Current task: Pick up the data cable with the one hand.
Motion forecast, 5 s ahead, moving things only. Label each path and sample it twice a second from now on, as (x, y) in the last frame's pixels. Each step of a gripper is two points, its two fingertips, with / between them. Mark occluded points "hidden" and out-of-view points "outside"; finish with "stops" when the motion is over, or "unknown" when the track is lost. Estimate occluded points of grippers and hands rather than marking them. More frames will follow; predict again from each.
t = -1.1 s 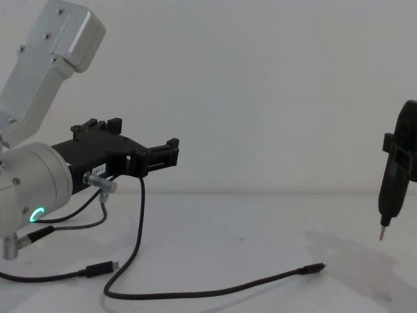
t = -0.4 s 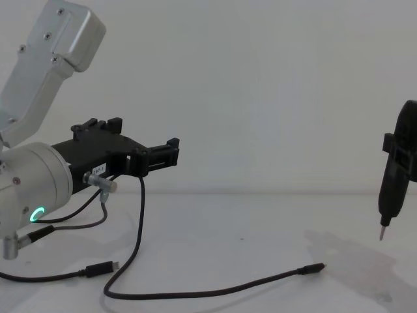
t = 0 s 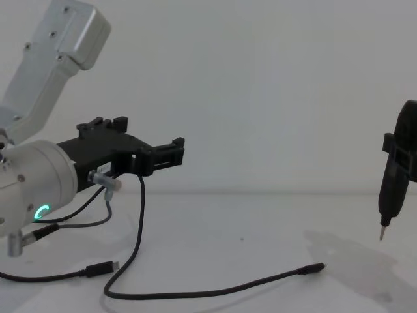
left gripper: (180, 142)/(123, 121) (218, 142)/(163, 117) (259, 155)/(208, 119) (283, 203)/(247, 148) (306, 251)/(286, 178) (310, 275)/(294, 196) (300, 281)/(282, 205) (289, 288)/(270, 215) (281, 290)/(260, 220) (281, 298)/(258, 230) (278, 297)/(257, 237)

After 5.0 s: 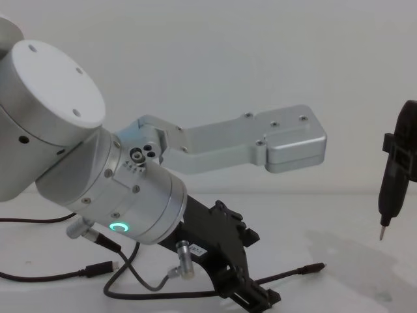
black data cable: (146, 264) (143, 259) (142, 253) (147, 243) (158, 229) (164, 217) (169, 204) stops
black test pen: (398, 166) (398, 166) (398, 166) (399, 150) (401, 117) (401, 107) (401, 97) (399, 94) (395, 87) (392, 87) (389, 87)
left gripper: (278, 297)/(257, 237) (271, 282)/(259, 250) (265, 271)/(261, 258) (270, 256)/(267, 248) (282, 226)/(278, 218) (290, 202)/(286, 195) (298, 178)/(294, 171) (299, 175)/(295, 168) stops
right gripper: (388, 143)/(395, 140) (388, 143)/(395, 140) (388, 143)/(395, 140) (390, 127)/(397, 124) (395, 91)/(401, 89) (398, 75)/(405, 74) (402, 59)/(408, 59) (398, 60)/(404, 59) (392, 57)/(398, 57) (387, 58)/(394, 57) (384, 59)/(391, 58)

